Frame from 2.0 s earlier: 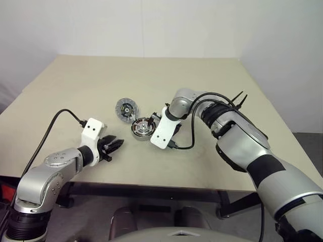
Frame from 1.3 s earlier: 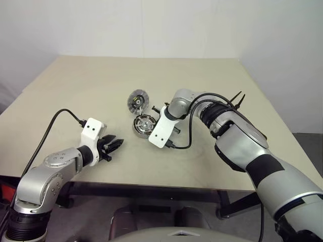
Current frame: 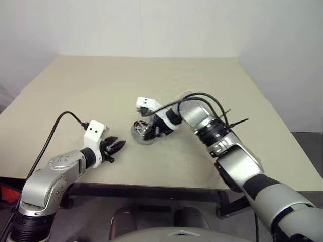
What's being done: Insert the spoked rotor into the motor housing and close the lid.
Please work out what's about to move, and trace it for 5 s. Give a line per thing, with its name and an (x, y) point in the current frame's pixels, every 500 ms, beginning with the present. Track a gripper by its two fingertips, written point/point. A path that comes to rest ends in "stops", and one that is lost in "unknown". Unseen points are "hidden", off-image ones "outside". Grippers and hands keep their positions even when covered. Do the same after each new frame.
spoked rotor: (142, 129) (138, 125) (136, 123) (133, 127) (134, 127) (134, 127) (134, 127) (134, 127) (133, 127) hidden hidden
round grey motor housing: (143, 133) (139, 128) (136, 125) (133, 129) stops
round grey motor lid: (158, 116) hidden (159, 118) (157, 121) (157, 122) (158, 122) (154, 119) (147, 117) (136, 120) (133, 123) (133, 125)
left gripper: (118, 138)/(126, 141) (116, 139)/(124, 142) (115, 139)/(123, 143) (115, 137)/(123, 141) (110, 131)/(117, 134) (104, 128)/(112, 131) (101, 129)/(109, 132) stops
right gripper: (143, 139)/(144, 136) (133, 131)/(133, 127) (128, 125)/(127, 121) (115, 115)/(116, 112) (152, 91)/(154, 89) (177, 121)/(179, 119) (167, 123)/(169, 121) (149, 118)/(151, 116) (134, 126)/(135, 123) (129, 129)/(131, 127) (132, 120)/(133, 118)

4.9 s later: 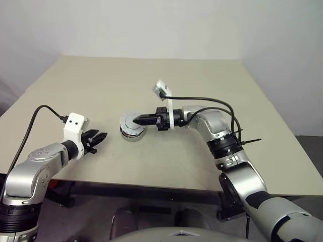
left gripper: (99, 130)/(107, 133) (100, 130)/(108, 132) (100, 131)/(108, 134) (99, 131)/(107, 135) (99, 132)/(107, 135) (99, 132)/(107, 136) (97, 137)/(105, 141) (94, 147)/(102, 150) (95, 147)/(102, 150) (98, 141)/(105, 143) (110, 121)/(114, 121)
right gripper: (133, 121)/(134, 119) (129, 118)/(130, 116) (128, 121)/(131, 117) (126, 124)/(132, 115) (124, 126)/(133, 114) (123, 129)/(133, 115) (122, 130)/(132, 116) (123, 130)/(132, 118) (123, 131)/(131, 118) (125, 131)/(133, 119) (126, 132)/(134, 119)

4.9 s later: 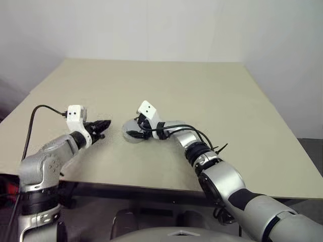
round grey motor housing: (135, 132) (135, 132) (135, 132) (136, 133) (136, 133) (136, 133) (133, 133) (129, 133) (126, 134) (127, 132) (126, 131)
round grey motor lid: (135, 129) (135, 129) (135, 129) (136, 130) (136, 130) (136, 130) (133, 130) (129, 130) (126, 130) stops
left gripper: (107, 120)/(111, 120) (121, 121)/(124, 122) (125, 124)/(128, 125) (125, 123)/(129, 124) (125, 123)/(129, 124) (124, 125)/(128, 126) (121, 126)/(125, 127) (117, 126)/(120, 128) (114, 126)/(118, 128) stops
right gripper: (126, 132)/(134, 119) (126, 133)/(133, 119) (126, 133)/(134, 119) (129, 126)/(138, 112) (147, 115)/(150, 115) (147, 126)/(154, 130) (136, 128)/(145, 135) (127, 127)/(135, 136) (124, 127)/(133, 136) (124, 124)/(133, 133) (122, 125)/(131, 133)

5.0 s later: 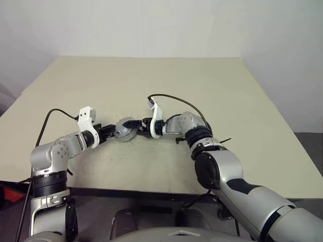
round grey motor housing: (126, 131) (125, 127) (124, 115) (122, 103) (119, 97) (119, 105) (118, 105) (118, 105) (118, 106) (117, 109) (116, 109)
round grey motor lid: (126, 128) (124, 124) (122, 112) (120, 100) (118, 93) (118, 102) (117, 102) (117, 101) (117, 103) (117, 106) (116, 107)
left gripper: (113, 125)/(117, 127) (113, 125)/(116, 127) (111, 118)/(114, 119) (102, 111)/(104, 113) (94, 105)/(94, 111) (104, 97)/(109, 114) (114, 92)/(116, 111) (118, 94)/(119, 109) (116, 96)/(118, 111) (116, 100)/(115, 113) (114, 100)/(114, 114)
right gripper: (122, 125)/(131, 133) (122, 123)/(129, 130) (122, 109)/(127, 118) (122, 97)/(124, 107) (121, 90)/(123, 102) (121, 98)/(124, 110) (120, 98)/(124, 110) (119, 98)/(123, 110) (119, 98)/(124, 110) (122, 95)/(131, 108) (126, 98)/(135, 108)

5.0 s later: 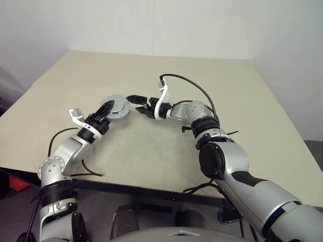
round grey motor housing: (116, 109) (92, 121) (83, 130) (84, 132) (88, 136) stops
round grey motor lid: (116, 107) (91, 118) (83, 127) (84, 129) (88, 134) stops
left gripper: (114, 100)/(114, 114) (89, 112)/(91, 126) (81, 120)/(84, 134) (83, 121)/(86, 139) (94, 143)/(95, 158) (119, 125)/(130, 120) (121, 126)/(135, 129) (121, 121)/(137, 124) stops
right gripper: (126, 98)/(135, 108) (144, 99)/(154, 107) (140, 102)/(150, 110) (139, 103)/(149, 111) (140, 104)/(150, 112) (154, 114)/(164, 107) (180, 137)/(182, 125) (173, 131)/(177, 119) (173, 126)/(180, 114) (171, 124)/(179, 113) (172, 118)/(181, 108)

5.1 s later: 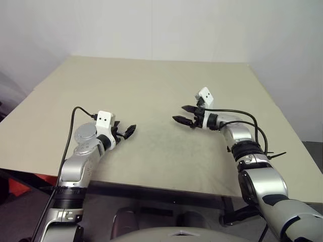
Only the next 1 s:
left gripper: (120, 121)/(136, 125) (116, 118)/(131, 122) (119, 114)/(135, 118)
right gripper: (172, 117)/(181, 107) (180, 127)/(186, 115) (176, 128)/(183, 115)

